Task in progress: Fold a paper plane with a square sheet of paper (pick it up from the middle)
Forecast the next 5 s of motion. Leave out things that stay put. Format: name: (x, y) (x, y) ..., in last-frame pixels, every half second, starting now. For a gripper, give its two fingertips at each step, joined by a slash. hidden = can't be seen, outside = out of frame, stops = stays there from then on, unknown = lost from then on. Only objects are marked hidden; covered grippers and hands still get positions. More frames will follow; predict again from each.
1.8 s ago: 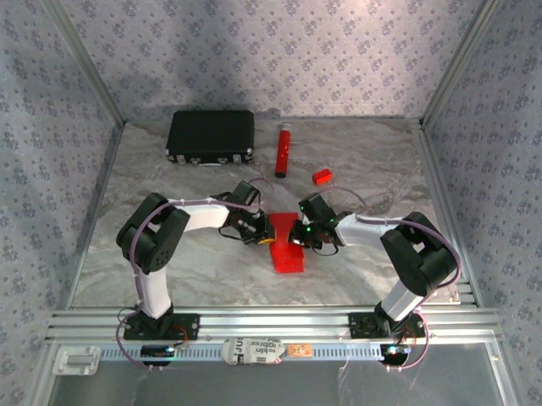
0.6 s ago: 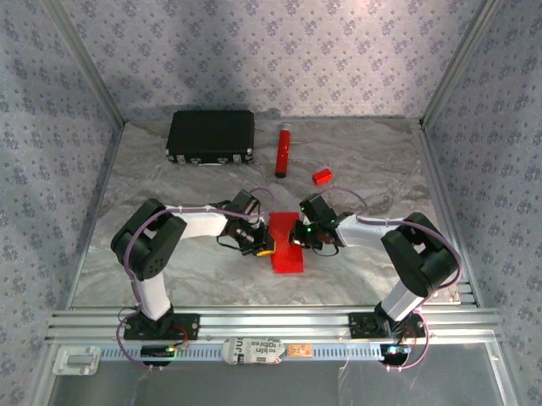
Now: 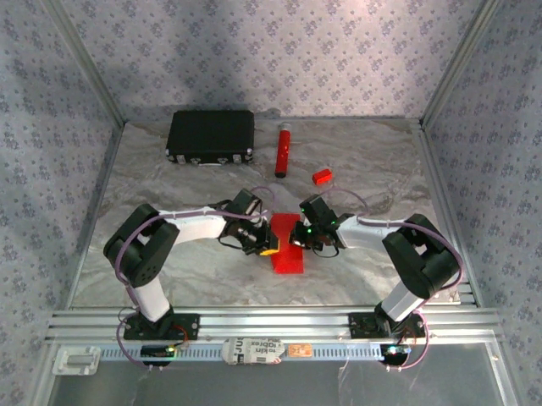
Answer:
robot's left gripper: (276, 252)/(278, 251) (274, 259)/(276, 258) (277, 258)/(279, 257) (274, 266)/(276, 265) (274, 267)/(277, 267) (271, 271)/(274, 270) (271, 268)/(273, 267) (277, 272)/(280, 271) (274, 276)/(277, 275) (268, 260)/(271, 259) (278, 253)/(280, 252)

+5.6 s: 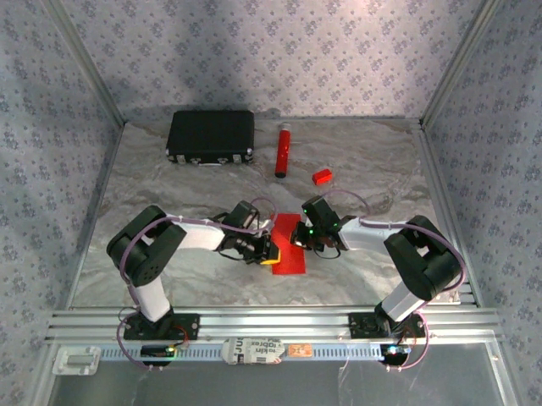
robot's left gripper: (278, 261)/(280, 260) (279, 261)/(279, 261) (277, 271)/(277, 271) (269, 278)/(269, 278) (281, 242)/(281, 242) (277, 253)/(277, 253) (282, 226)/(282, 226) (282, 231)/(282, 231) (274, 230)/(276, 229) (275, 223)/(277, 222) (273, 229)/(274, 228)
robot's right gripper: (293, 242)/(293, 242) (293, 242)/(293, 242) (294, 242)/(294, 242) (294, 242)/(294, 242) (294, 242)/(294, 242) (294, 242)/(295, 242) (296, 242)/(296, 242) (296, 242)/(296, 242) (305, 231)/(315, 235) (309, 248)/(318, 253) (301, 262)/(311, 266)

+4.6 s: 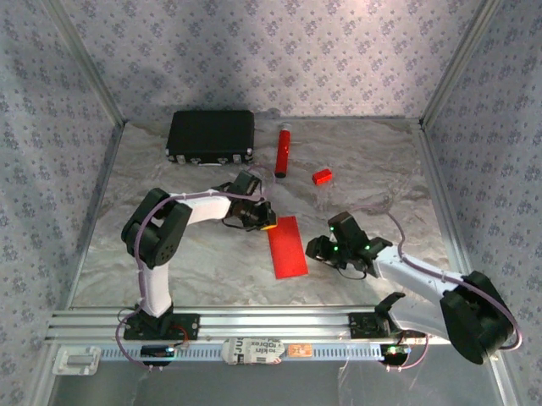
red folded paper: (286, 247) (286, 248) (287, 248) (288, 247) (289, 246) (290, 245) (290, 244) (288, 240) (286, 233) stops
robot's left gripper: (274, 225)/(275, 225) (273, 228)/(274, 228) (274, 228)/(275, 227) (275, 227)/(276, 226) (276, 226)/(277, 226) (277, 224)/(279, 223) (278, 223)/(280, 222) (273, 216)/(284, 213) (259, 219)/(272, 216) (272, 243)/(285, 252) (285, 249)/(299, 268)
robot's right gripper: (308, 252)/(317, 256) (300, 262)/(311, 266) (292, 254)/(301, 259) (291, 250)/(299, 255) (295, 251)/(304, 258) (294, 246)/(302, 253) (297, 246)/(301, 250) (298, 245)/(298, 246) (293, 233)/(295, 236) stops

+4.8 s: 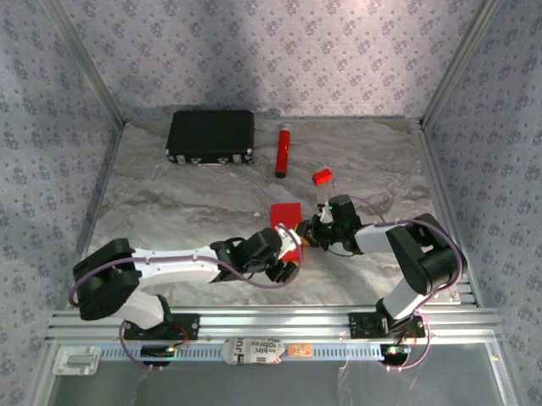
robot's left gripper: (282, 249)/(296, 265) (285, 250)/(298, 270) (287, 242)/(299, 263) (293, 248)/(296, 253) (295, 249)/(295, 249) (290, 249)/(290, 249) (293, 247)/(293, 247) (286, 248)/(286, 248) stops
robot's right gripper: (293, 233)/(295, 235) (294, 234)/(296, 236) (294, 234)/(296, 236) (293, 233)/(296, 235) (302, 230)/(306, 235) (316, 237)/(322, 241) (310, 251)/(312, 252) (294, 257)/(294, 257) (298, 257)/(298, 257) (300, 255)/(300, 255) (294, 253)/(294, 253)

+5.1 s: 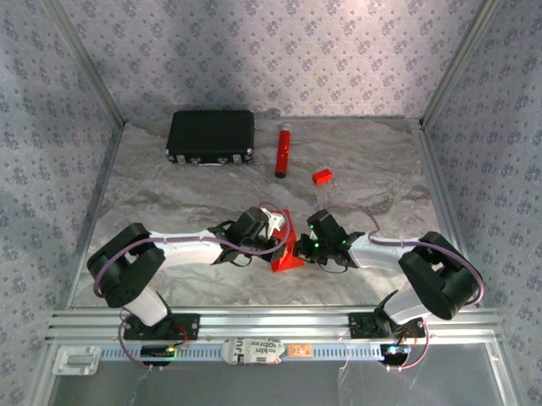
robot's left gripper: (283, 249)/(285, 250) (282, 250)/(282, 250) (276, 251)/(276, 251) (273, 249)/(273, 249) (271, 250)/(271, 250) (274, 248)/(274, 248) stops

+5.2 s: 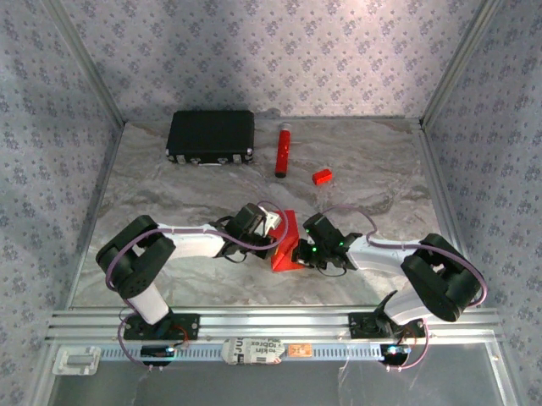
robot's right gripper: (294, 259)/(294, 259) (294, 259)/(294, 259) (294, 259)/(294, 259) (295, 257)/(295, 257) (286, 244)/(287, 244) (283, 243)/(283, 243) (287, 248)/(288, 248) (290, 241)/(291, 241) (296, 239)/(296, 239) (299, 238)/(300, 238) (305, 232)/(305, 233)

